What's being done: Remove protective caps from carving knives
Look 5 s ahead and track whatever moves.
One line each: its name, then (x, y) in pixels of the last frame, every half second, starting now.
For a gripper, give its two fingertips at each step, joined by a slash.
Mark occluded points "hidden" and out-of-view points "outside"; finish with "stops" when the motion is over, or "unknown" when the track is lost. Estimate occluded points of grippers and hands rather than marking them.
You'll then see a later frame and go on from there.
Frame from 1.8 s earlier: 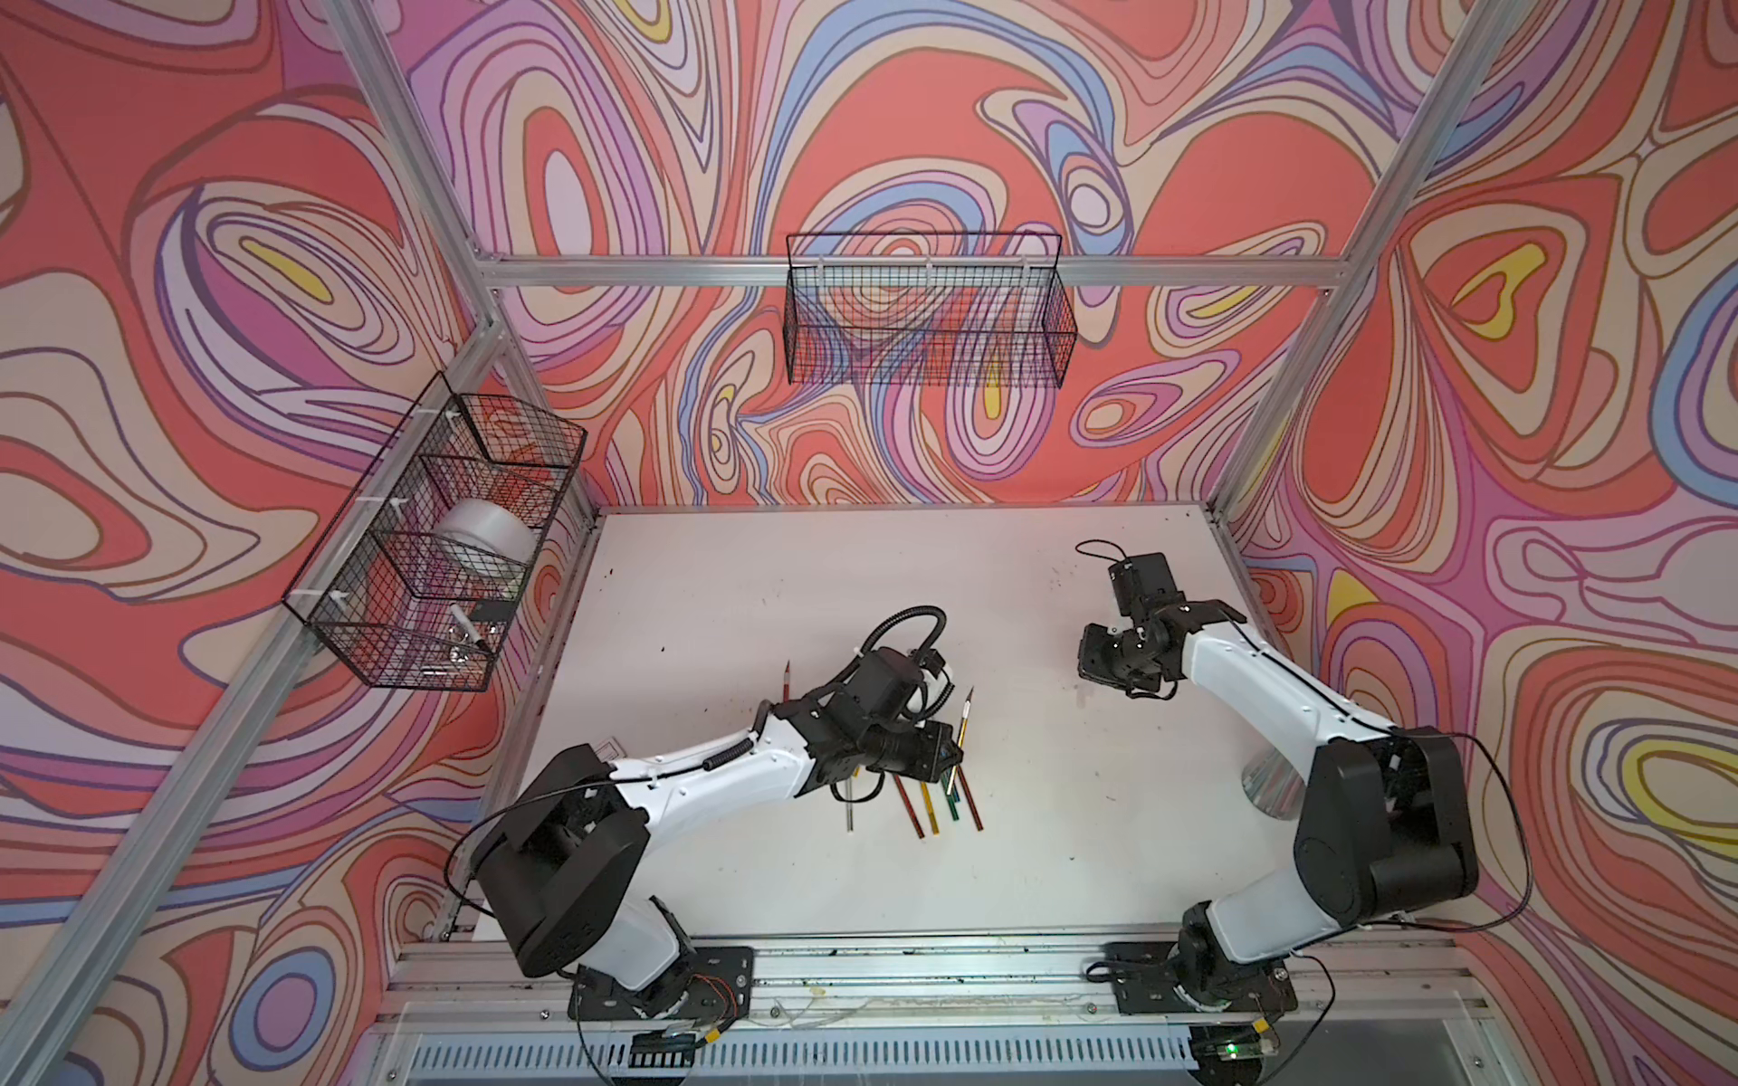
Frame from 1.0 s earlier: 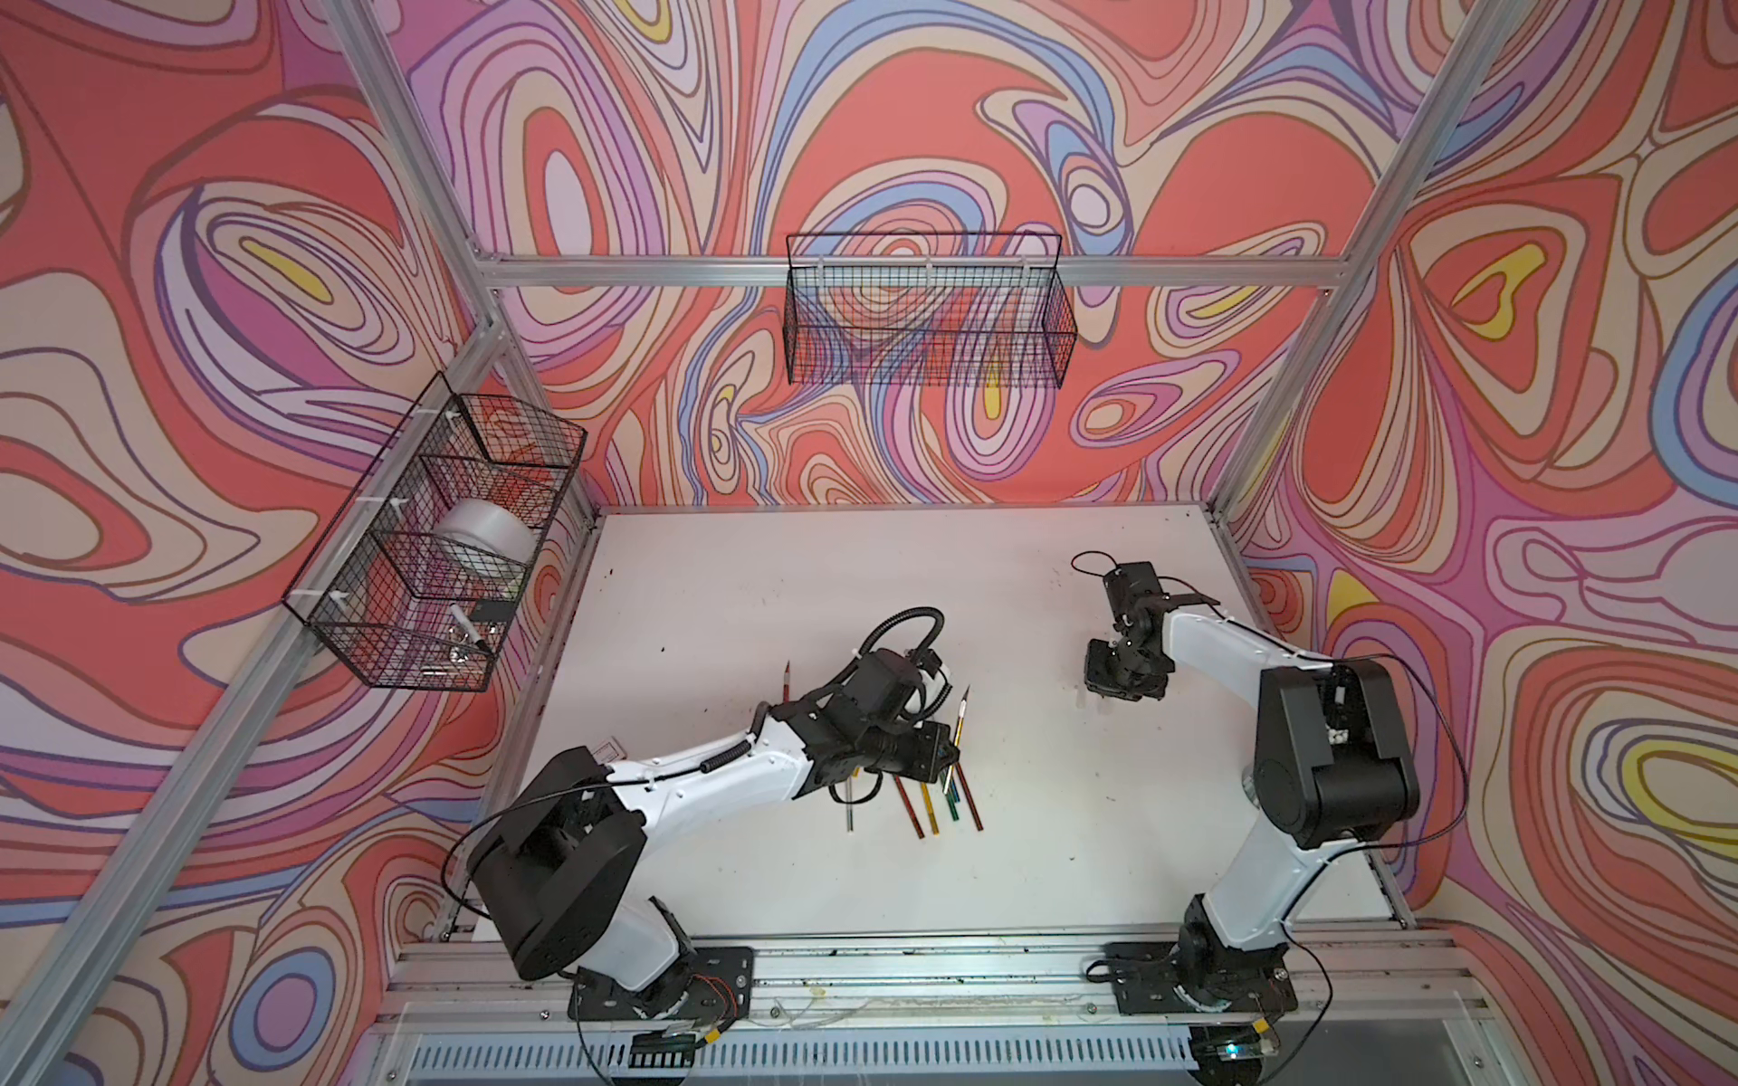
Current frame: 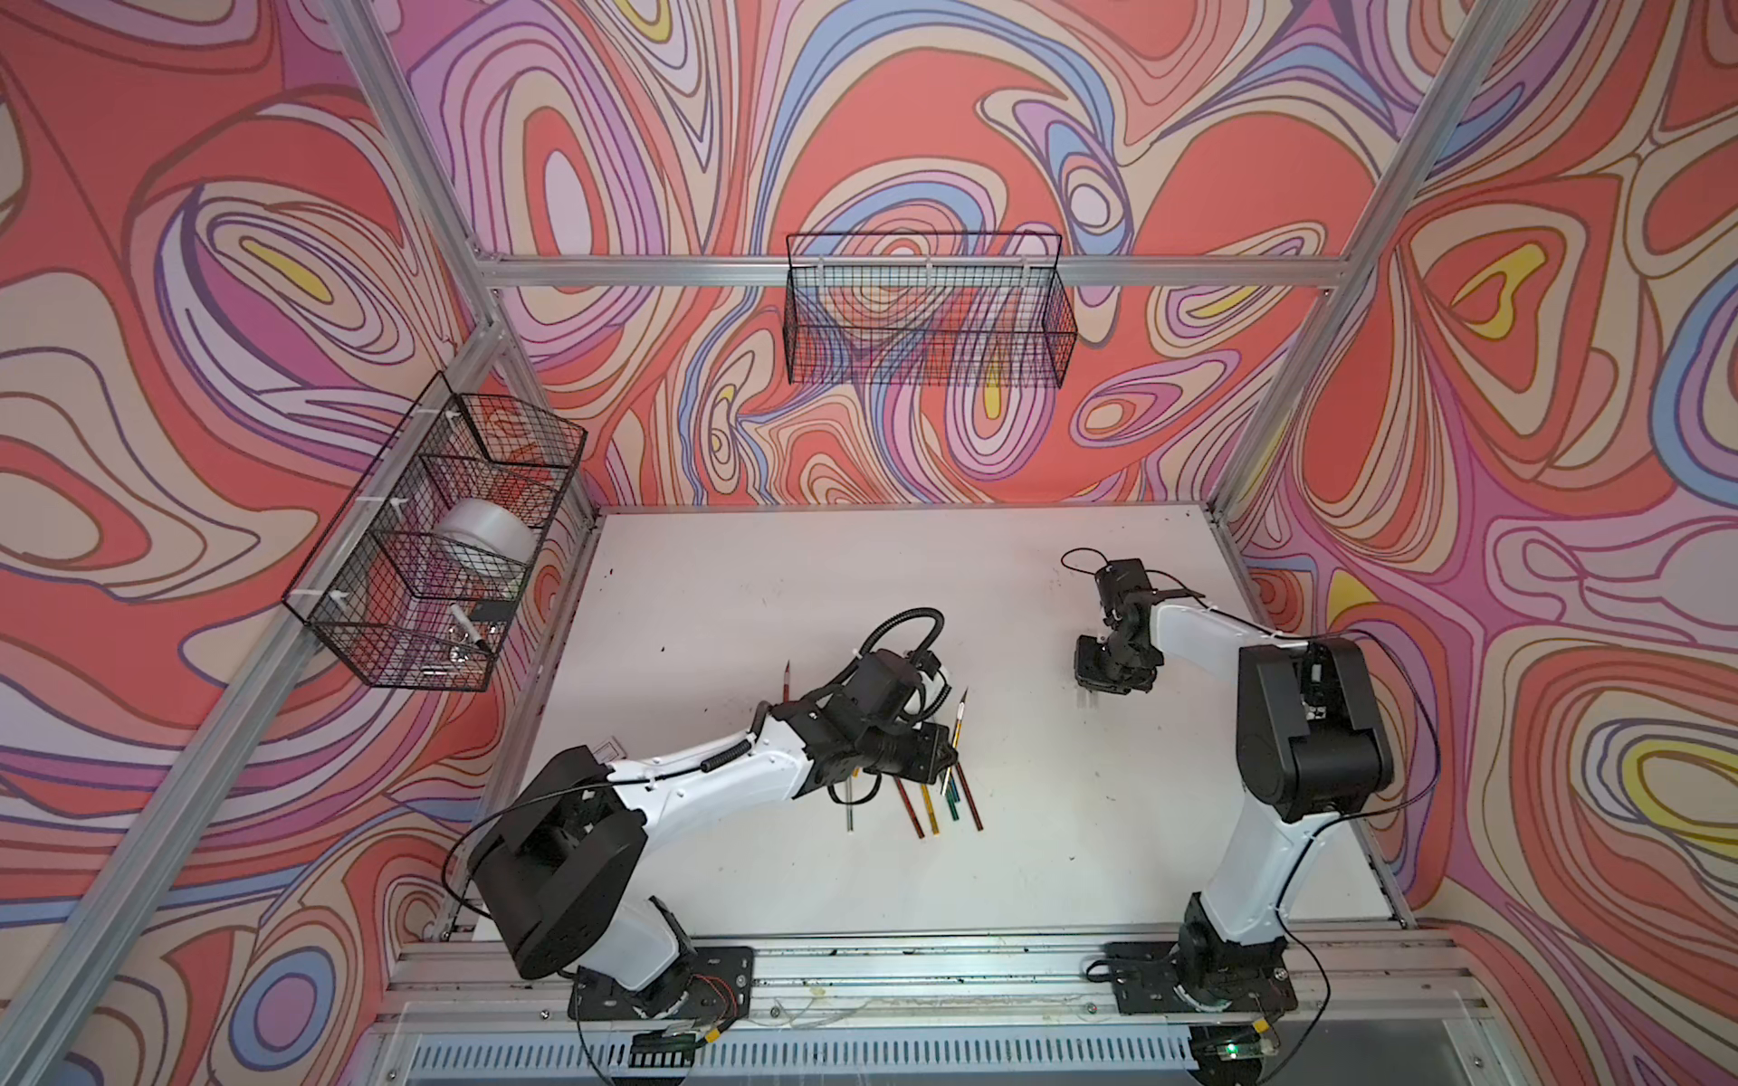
yellow carving knife: (956, 736) (956, 736) (956, 736) (913, 721) (853, 709) (787, 698) (769, 695) stops
robot's left gripper: (954, 759)/(955, 759) (953, 760)/(955, 760) (953, 760)/(954, 760) (922, 741)/(923, 741) (852, 708)/(854, 708) (793, 705)/(794, 705) (773, 696)/(775, 696) (775, 703)/(776, 703) stops
robot's right gripper: (1088, 686)/(1097, 687) (1082, 683)/(1096, 686) (1083, 679)/(1099, 682) (1082, 664)/(1100, 669) (1031, 660)/(1065, 668) (1012, 661)/(1052, 671) stops

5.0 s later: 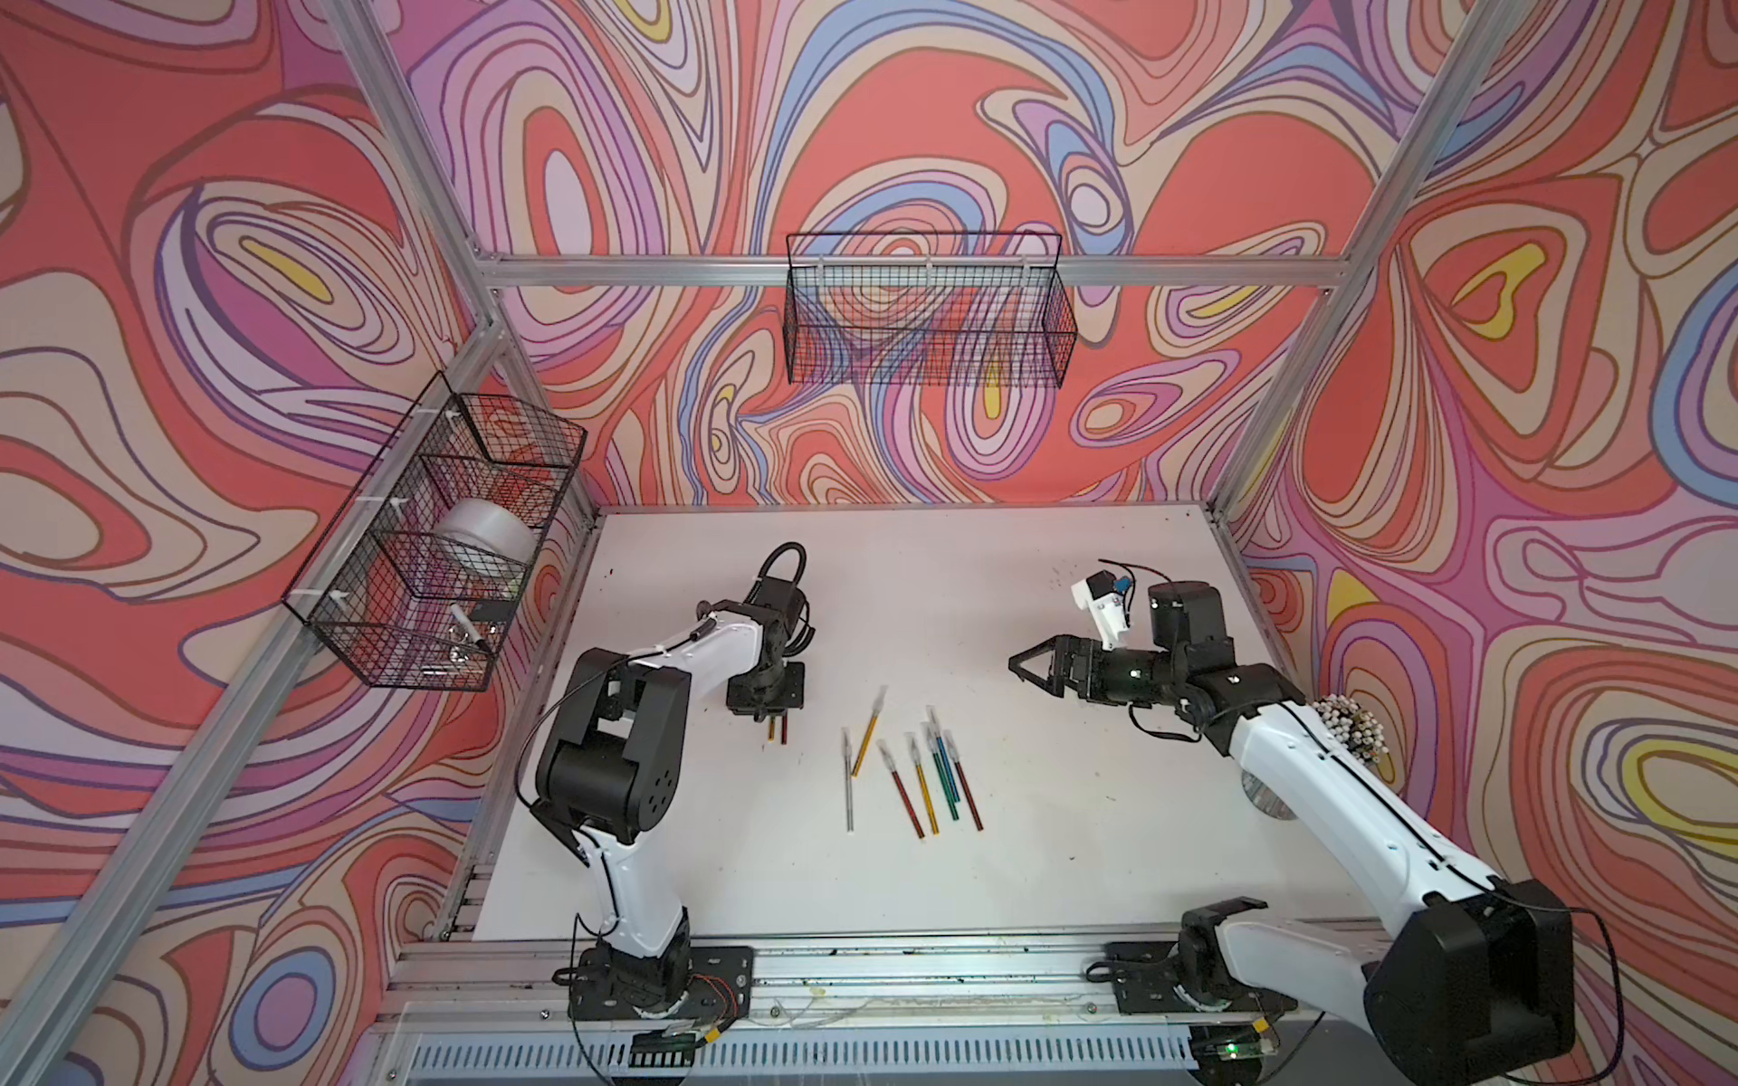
robot's left gripper: (774, 711)/(776, 711) (773, 711)/(776, 711) (772, 711)/(778, 711) (768, 709)/(775, 708) (777, 755)/(787, 753) (821, 804)/(835, 803) (844, 813)/(858, 811) (849, 806)/(861, 806) stops

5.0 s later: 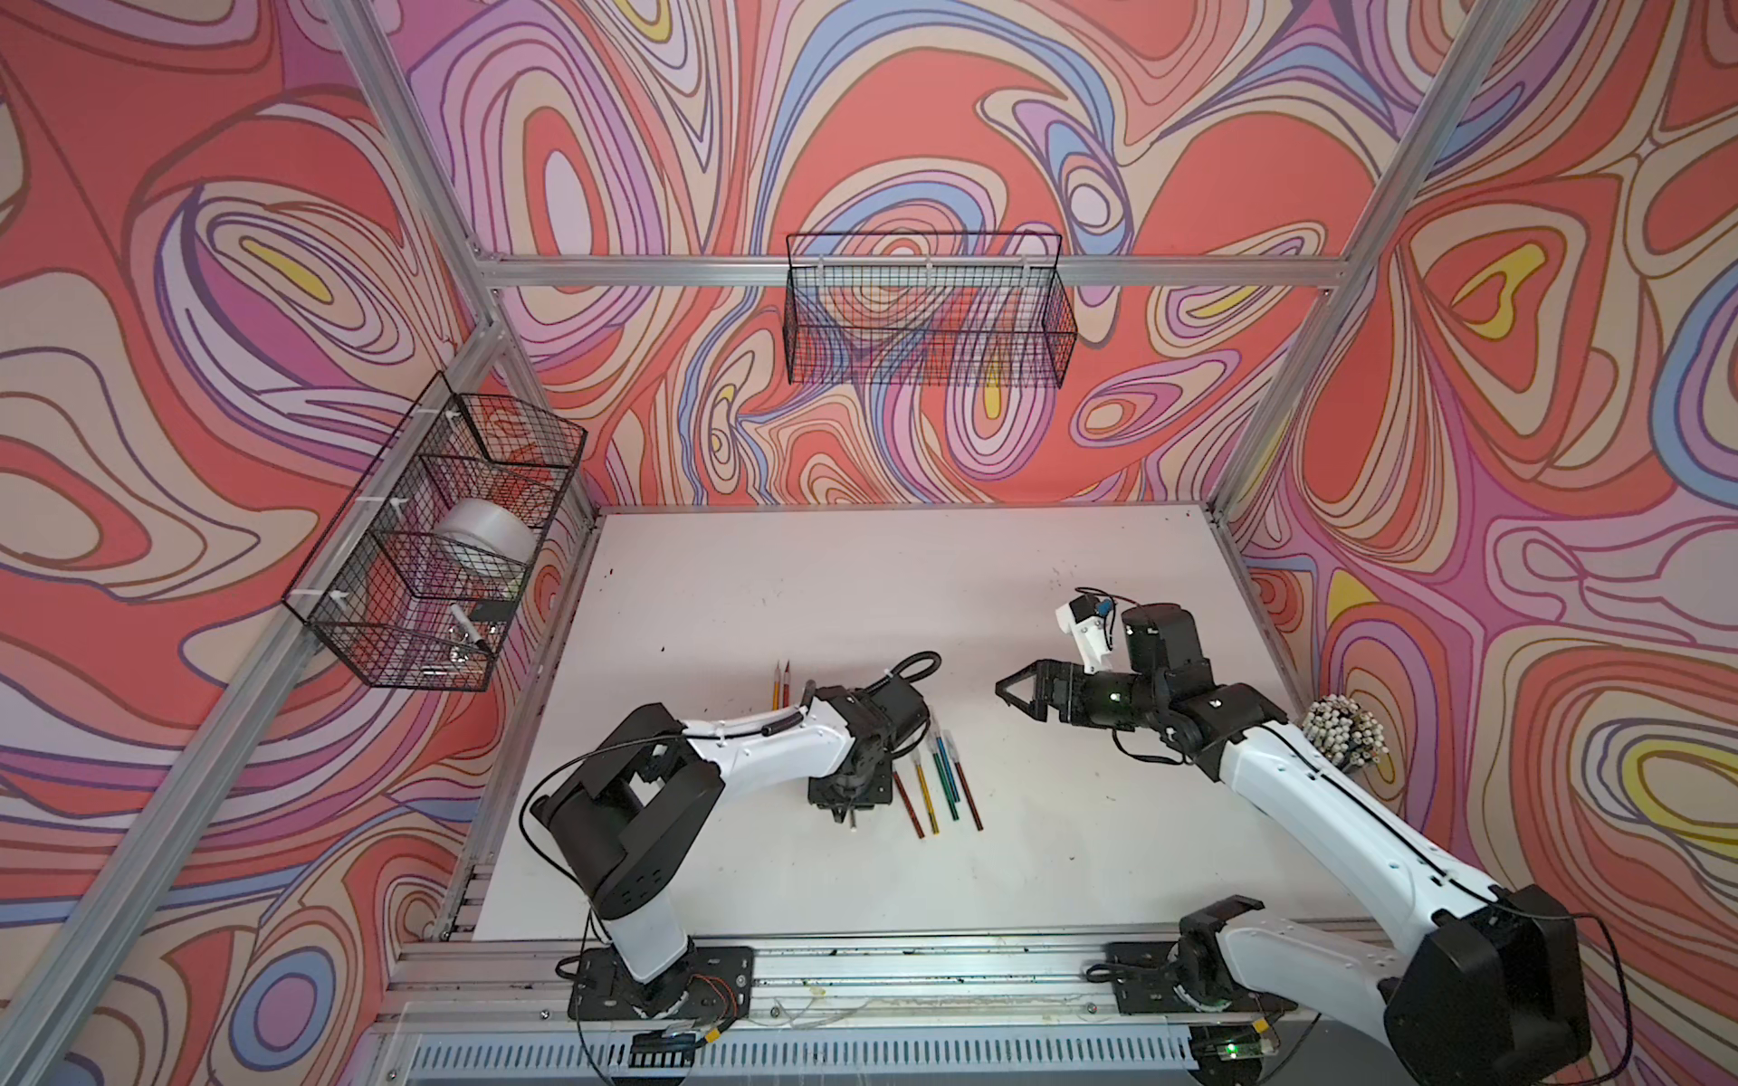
silver carving knife: (847, 782) (844, 780) (861, 772) (902, 759) (920, 754) (927, 752) stops
robot's left gripper: (847, 797)/(856, 797) (849, 796)/(852, 796) (852, 782)/(854, 782) (908, 775)/(909, 775) (922, 767)/(924, 767) (929, 769)/(930, 769) (922, 775)/(924, 775) (936, 769)/(937, 769) stops
robot's right gripper: (997, 689)/(1039, 696) (995, 690)/(1038, 697) (989, 688)/(1028, 700) (949, 681)/(975, 698) (925, 672)/(950, 685) (927, 686)/(948, 695) (958, 682)/(974, 693) (945, 685)/(954, 692) stops

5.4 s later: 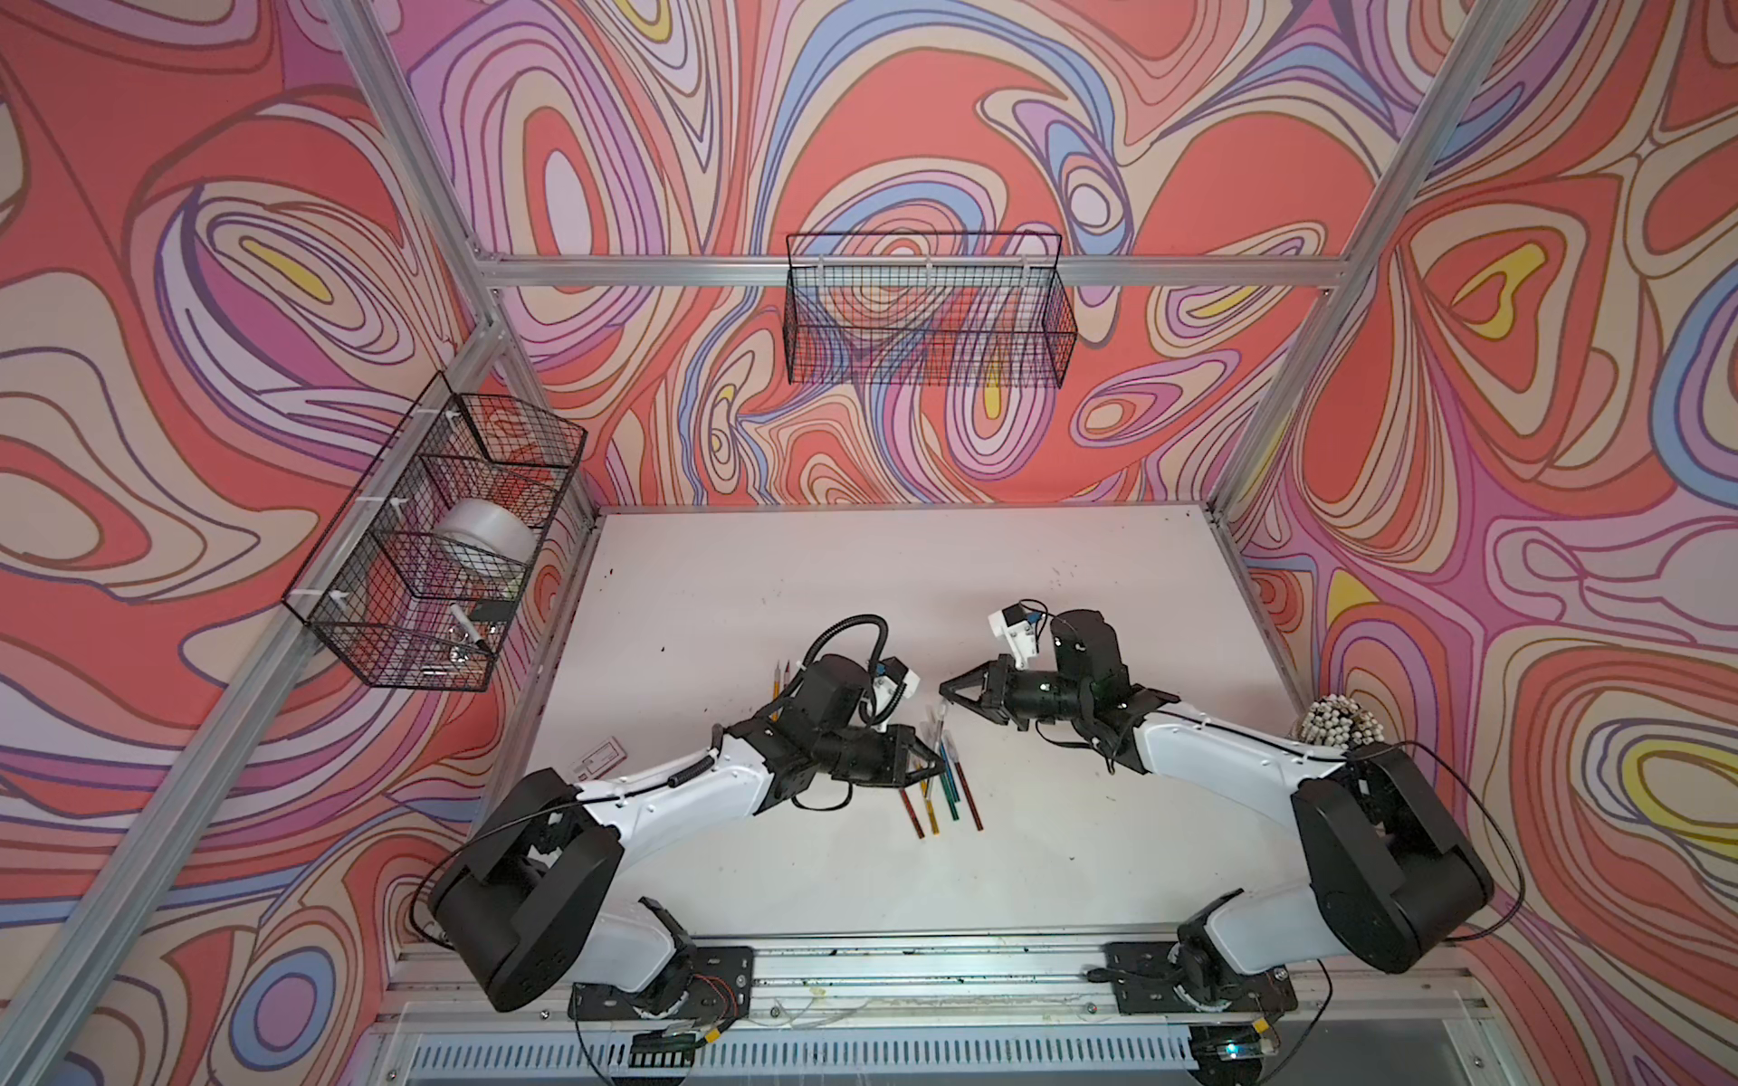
silver carving knife: (937, 752) (934, 747) (931, 747) (931, 747) (931, 767) (925, 783) (908, 760) (895, 747) stops
clear protective cap: (945, 706) (942, 697) (941, 691) (942, 690) (955, 656) (978, 631) (1018, 665) (1046, 693) (1052, 699) stops
robot's left gripper: (941, 770)/(943, 770) (937, 765)/(939, 765) (936, 761)/(938, 761) (935, 759)/(937, 759) (935, 791)/(937, 791) (929, 807)/(931, 807) (913, 774)/(915, 775) (893, 771)/(896, 772) stops
robot's right gripper: (942, 687)/(944, 690) (939, 680)/(942, 683) (940, 677)/(942, 679) (940, 676)/(942, 679) (954, 637)/(957, 640) (971, 623)/(974, 625) (1023, 661)/(1028, 662) (1060, 691)/(1065, 691) stops

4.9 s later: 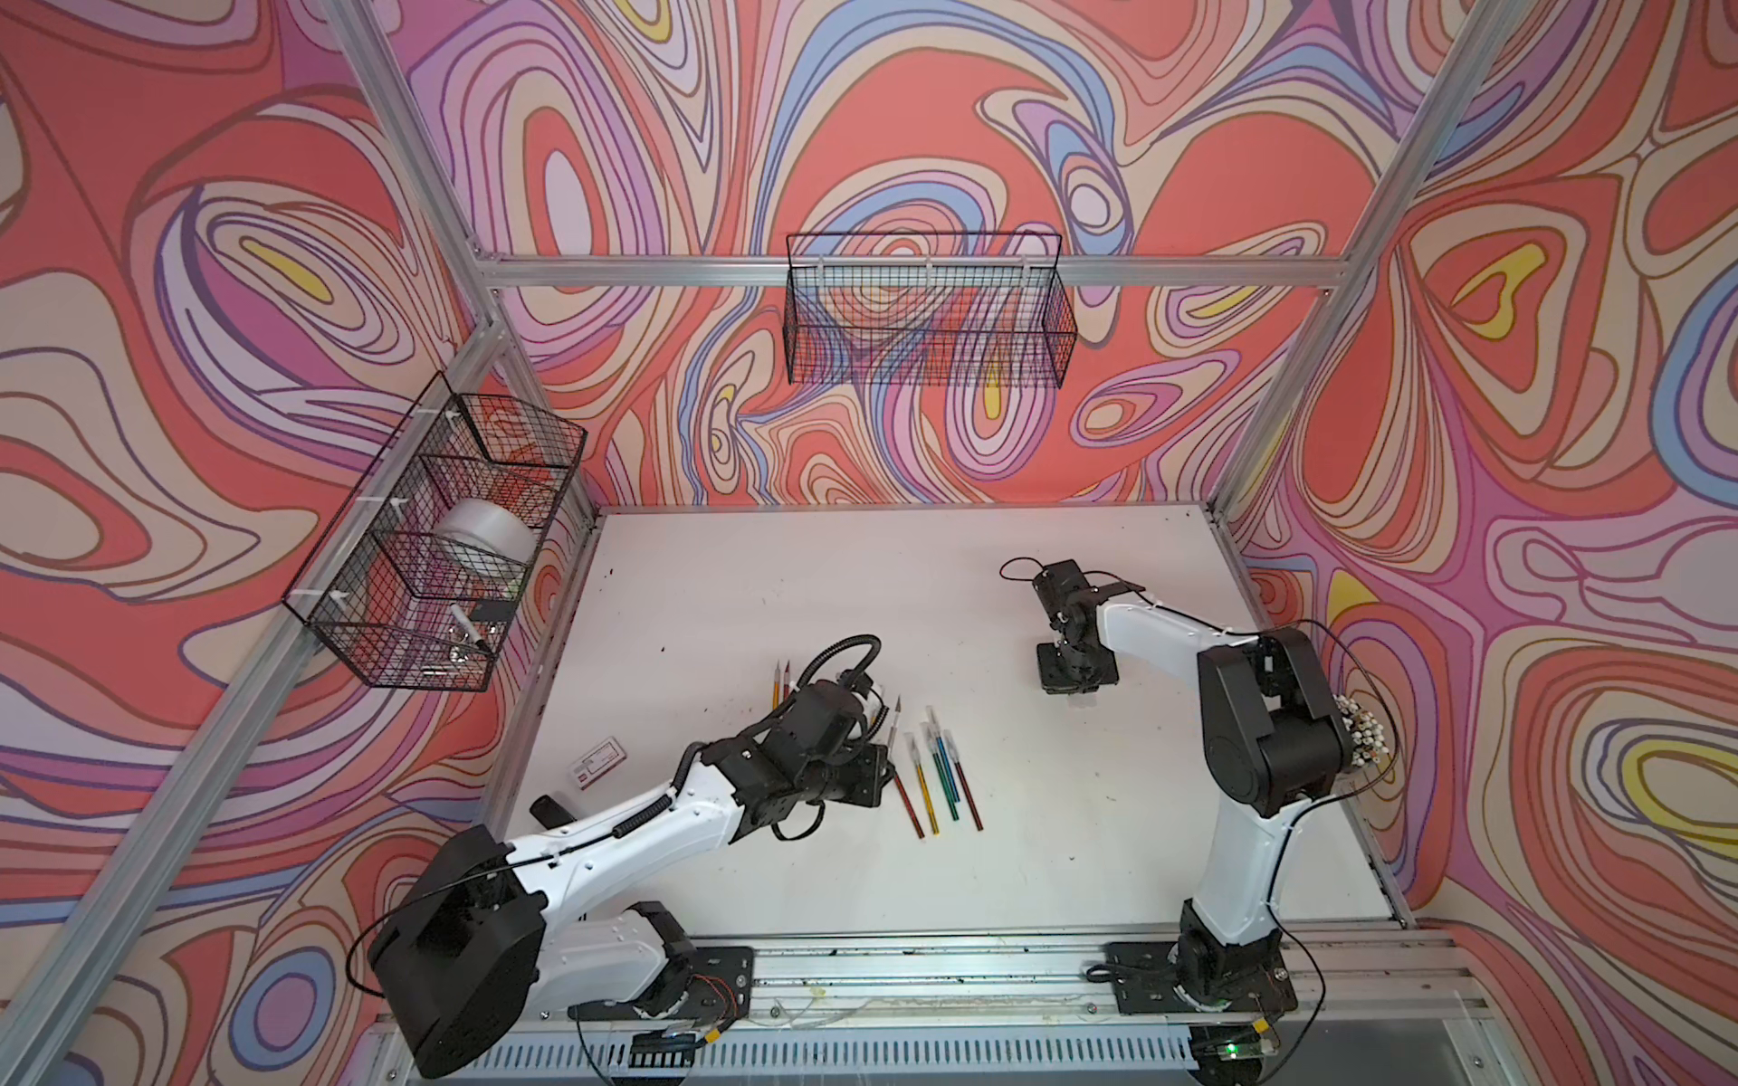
silver carving knife: (891, 747) (891, 747) (880, 738) (856, 730) (831, 722) (806, 715) stops
robot's left gripper: (889, 772)/(892, 772) (889, 772)/(891, 772) (879, 759)/(882, 759) (859, 747)/(862, 748) (833, 731)/(835, 731) (809, 724)/(812, 725) stops
robot's right gripper: (1067, 687)/(1073, 687) (1065, 689)/(1075, 688) (1067, 676)/(1081, 675) (1044, 672)/(1078, 675) (997, 665)/(1042, 673) stops

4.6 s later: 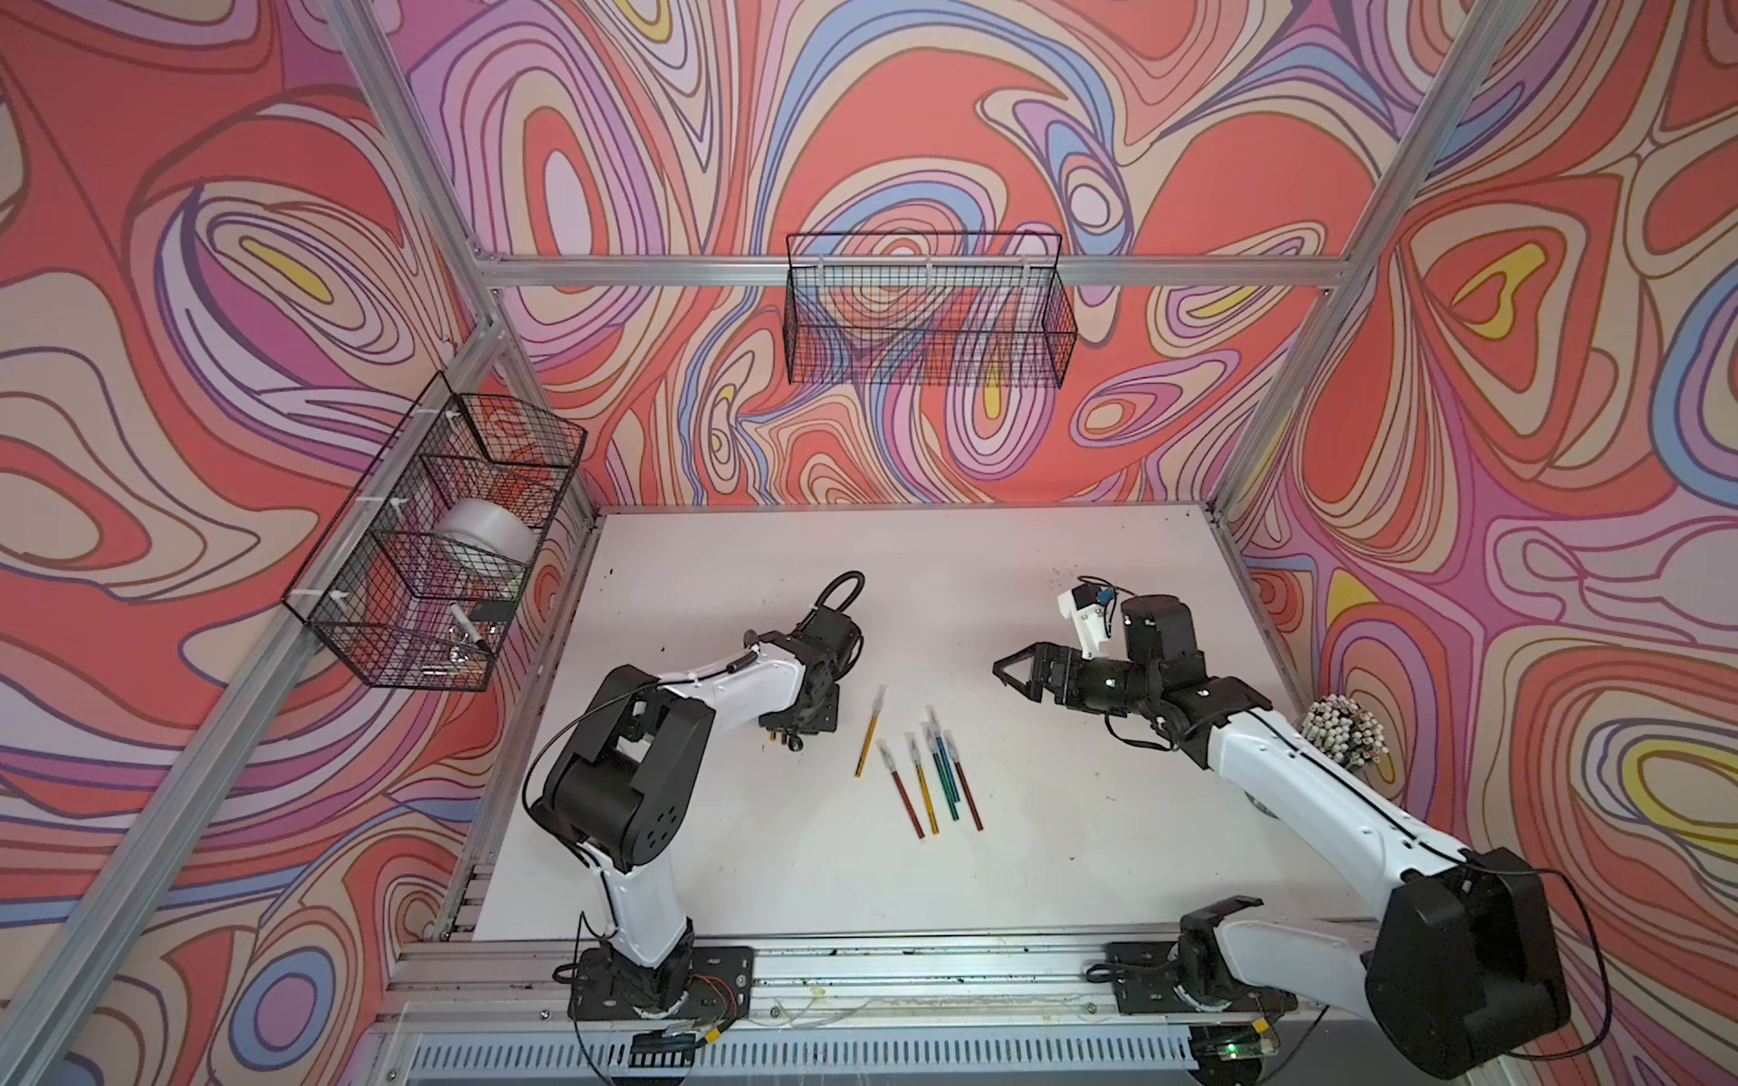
yellow carving knife: (869, 733) (869, 733) (869, 733) (869, 733) (869, 733) (869, 733) (869, 733) (869, 733) (875, 731) (900, 737) (919, 739)
robot's left gripper: (795, 719)/(803, 720) (798, 717)/(803, 718) (802, 704)/(812, 704) (842, 742)/(853, 743) (853, 753)/(869, 754) (862, 750)/(874, 752) (864, 747)/(872, 748) (866, 747)/(868, 747) (867, 746)/(869, 746) (905, 757)/(907, 758) (923, 750)/(924, 750)
robot's right gripper: (996, 668)/(1038, 679) (996, 669)/(1038, 680) (997, 671)/(1039, 682) (996, 672)/(1038, 682) (996, 672)/(1038, 682) (995, 672)/(1038, 682) (995, 673)/(1037, 683) (995, 672)/(1038, 683) (994, 670)/(1032, 687) (967, 669)/(992, 685) (937, 675)/(958, 686)

